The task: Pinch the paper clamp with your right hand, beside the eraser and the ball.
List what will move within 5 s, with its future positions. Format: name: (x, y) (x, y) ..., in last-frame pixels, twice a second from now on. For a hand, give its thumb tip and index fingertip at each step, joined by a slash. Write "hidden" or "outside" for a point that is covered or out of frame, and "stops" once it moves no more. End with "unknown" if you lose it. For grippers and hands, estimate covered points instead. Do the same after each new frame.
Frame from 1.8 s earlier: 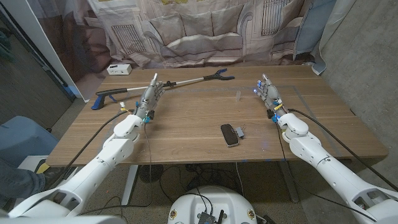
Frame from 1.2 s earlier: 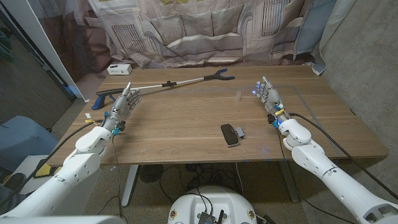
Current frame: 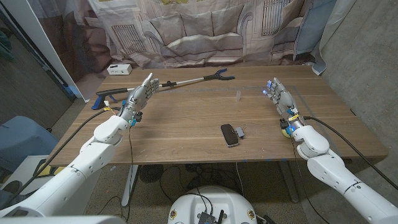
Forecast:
right hand: (275, 78)/(269, 82) (274, 82)/(270, 85) (274, 86)/(271, 87) (273, 91)/(271, 90) (271, 95)/(272, 92) (266, 98)/(271, 93) (260, 103)/(271, 94) (255, 108)/(269, 96) (248, 112)/(266, 97) (242, 115)/(261, 100) (236, 117)/(256, 103)

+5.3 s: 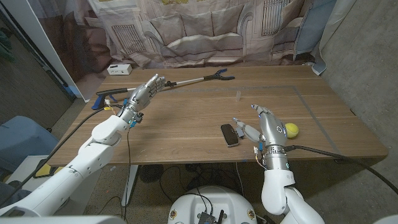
right hand: (233, 118)/(252, 106) (231, 119)/(251, 107) (228, 119)/(249, 108) (223, 121)/(245, 109) (222, 122)/(242, 111) (221, 122)/(241, 112) (221, 123)/(242, 113) (223, 125)/(241, 115) (225, 127)/(240, 118) (227, 128)/(240, 120) (230, 129)/(240, 122)

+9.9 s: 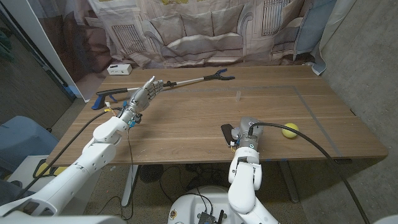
right hand: (235, 130)/(243, 127) (236, 128)/(243, 125) (236, 126)/(244, 122) (237, 123)/(245, 120) (237, 121)/(245, 117) (237, 119)/(245, 113) (237, 117)/(244, 111) (236, 117)/(243, 110) (236, 116)/(241, 111) stops

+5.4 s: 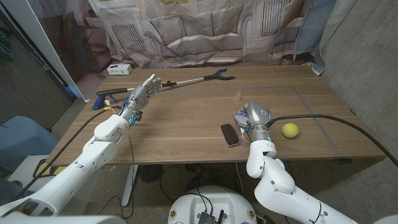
gray binder clip: (240, 115) (240, 115) (241, 116) (242, 117) (242, 117) (243, 117) (243, 116) (244, 117) (246, 118) (249, 121) (251, 124)
right hand: (234, 115)/(239, 112) (235, 115)/(240, 111) (236, 116)/(242, 110) (238, 116)/(243, 109) (238, 116)/(245, 109) (239, 116)/(246, 109) (239, 116)/(247, 108) (240, 117)/(248, 108) (242, 119)/(251, 110) (245, 121)/(254, 113) (247, 124)/(256, 115)

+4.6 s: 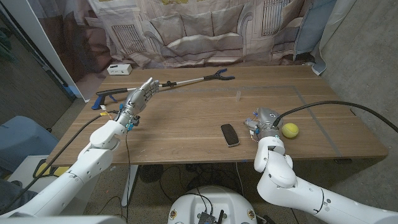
gray binder clip: (249, 122) (251, 125) (252, 127) (253, 128) stops
left hand: (152, 78)/(158, 81) (152, 79)/(158, 81) (152, 79)/(158, 82) (151, 80)/(158, 82) (151, 80)/(158, 83) (151, 80)/(157, 83) (151, 80)/(157, 82) (152, 78)/(158, 81) (156, 76)/(161, 78) (159, 73)/(163, 75) (158, 73)/(162, 75)
right hand: (245, 122)/(254, 113) (247, 125)/(256, 116) (247, 126)/(257, 116) (246, 127)/(257, 116) (246, 128)/(257, 116) (245, 126)/(258, 113) (243, 122)/(258, 109) (244, 115)/(259, 103) (244, 106)/(259, 94) (247, 96)/(259, 88) (250, 88)/(255, 84)

